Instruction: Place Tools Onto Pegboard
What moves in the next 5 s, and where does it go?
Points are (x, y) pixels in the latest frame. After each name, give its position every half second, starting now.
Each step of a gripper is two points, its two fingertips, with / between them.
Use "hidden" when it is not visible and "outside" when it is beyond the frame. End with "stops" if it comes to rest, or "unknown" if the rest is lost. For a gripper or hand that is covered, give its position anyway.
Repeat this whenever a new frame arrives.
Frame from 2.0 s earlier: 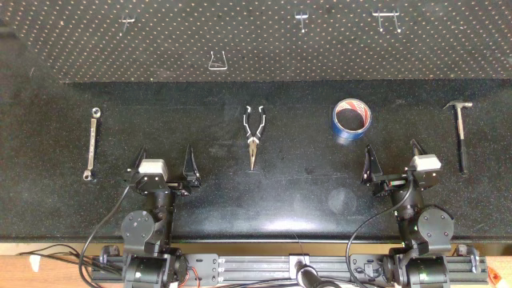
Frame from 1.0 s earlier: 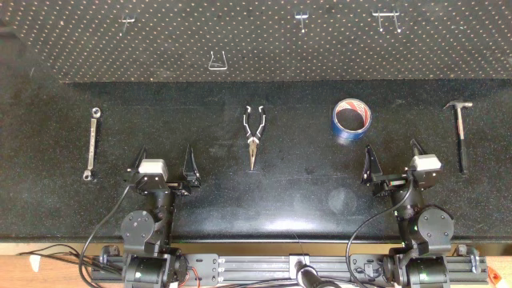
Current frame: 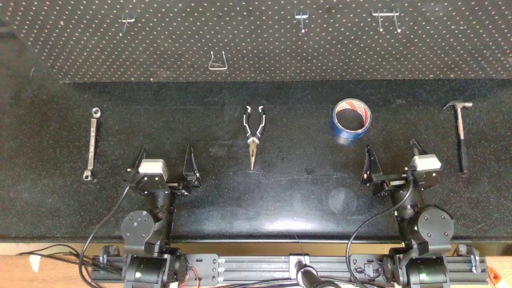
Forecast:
silver ring wrench: (92, 144) (92, 144) (92, 144) (92, 144) (92, 144) (92, 144) (92, 144) (92, 144) (92, 144) (95, 142) (98, 122)
left gripper: (145, 146)/(190, 145) (130, 145)/(176, 142) (98, 156)/(146, 150) (78, 174)/(120, 170) (68, 162)/(101, 158) (74, 142)/(101, 141) (80, 138)/(106, 137) (84, 135)/(108, 135) (87, 134)/(101, 134) (92, 132)/(98, 132) (95, 113)/(102, 113)

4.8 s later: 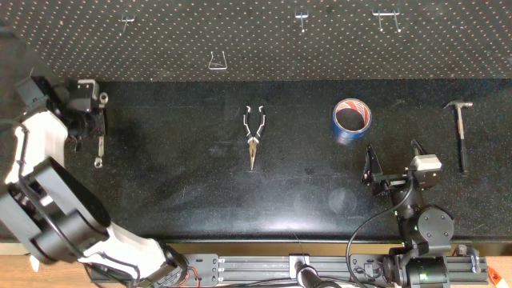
silver ring wrench: (102, 130) (93, 110) (116, 92) (125, 81) (123, 83) (127, 86) (129, 81) (132, 69) (137, 57) (142, 47) (142, 47)
left gripper: (98, 121)/(105, 121) (90, 101)/(97, 101) (112, 84)/(119, 83) (121, 73)/(128, 73) (119, 75)/(126, 74) (123, 77)/(130, 76) (125, 72)/(132, 72) (134, 78)/(151, 77) (151, 94)/(183, 92) (170, 108)/(214, 105) (200, 115)/(239, 113)

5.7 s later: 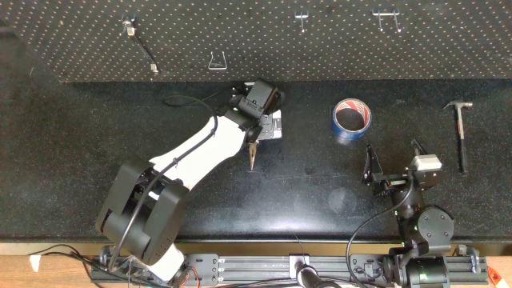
black and white needle-nose pliers: (254, 136) (255, 135) (240, 93) (225, 51) (209, 42) (194, 55) (201, 41) (214, 44) (217, 58) stops
left gripper: (242, 123)/(274, 123) (246, 123)/(265, 123) (230, 79)/(250, 78) (213, 35)/(235, 33) (197, 26)/(220, 23) (180, 41)/(205, 38) (188, 26)/(213, 22) (202, 31)/(226, 28) (162, 49)/(208, 44) (118, 129)/(163, 120) (134, 150)/(177, 142)

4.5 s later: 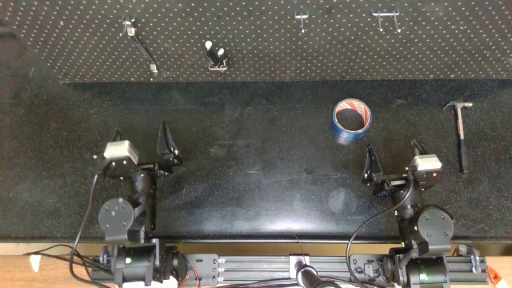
blue tape roll: (351, 119) (351, 119) (351, 119) (350, 111) (348, 91) (346, 70) (324, 51) (302, 31) stops
left gripper: (118, 129)/(163, 120) (134, 150)/(177, 142) stops
right gripper: (368, 144)/(413, 140) (368, 144)/(413, 140) (366, 137)/(412, 133) (358, 117)/(398, 113) (343, 95)/(367, 93) (328, 73)/(336, 72) (304, 55)/(312, 53) (280, 37)/(287, 34) (351, 105)/(387, 104) (406, 141)/(450, 142) (432, 148)/(468, 149)

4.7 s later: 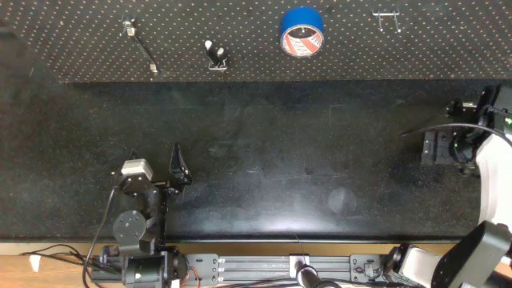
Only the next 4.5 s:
small claw hammer with black grip: (461, 136) (461, 136) (461, 136) (455, 121) (446, 82) (412, 58) (385, 38) stops
right gripper: (424, 146)/(466, 148) (437, 148)/(469, 149) (450, 150)/(471, 150) (452, 135)/(460, 135) (442, 104)/(450, 104) (407, 83)/(426, 84) (373, 86)/(406, 83) (365, 133)/(411, 122) (372, 144)/(420, 138) (371, 143)/(418, 138)

